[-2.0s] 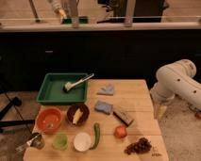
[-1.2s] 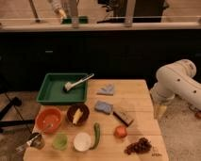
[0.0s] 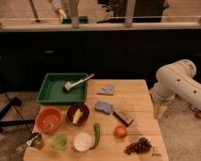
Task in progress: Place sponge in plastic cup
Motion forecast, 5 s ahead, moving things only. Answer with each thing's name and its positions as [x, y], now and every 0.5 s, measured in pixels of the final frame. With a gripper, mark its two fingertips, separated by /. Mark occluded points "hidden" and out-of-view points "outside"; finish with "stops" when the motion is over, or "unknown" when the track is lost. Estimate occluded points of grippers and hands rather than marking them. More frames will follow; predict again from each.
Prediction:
robot's right gripper: [155, 118]/[150, 95] [145, 118]/[141, 96] [128, 119]/[126, 98] [128, 119]/[125, 98] [124, 118]/[126, 97] [116, 113]/[121, 96] [109, 115]/[113, 98] [106, 116]/[111, 100] [105, 116]/[110, 101] [106, 115]/[109, 103] [107, 110]/[108, 108]

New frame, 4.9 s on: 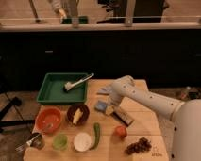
blue sponge: [104, 107] [105, 103] [101, 99] [92, 100] [86, 104] [80, 109] [70, 116] [61, 126] [59, 132] [58, 136] [58, 139]
robot's right gripper: [107, 112]/[108, 107] [110, 106]/[111, 105] [108, 100]/[108, 99] [94, 99]/[93, 98] [85, 105]/[84, 104] [84, 105]/[84, 104] [75, 110]/[74, 109] [60, 122]/[59, 122] [59, 127]/[57, 127] [59, 131]/[57, 131] [59, 133]/[57, 134]

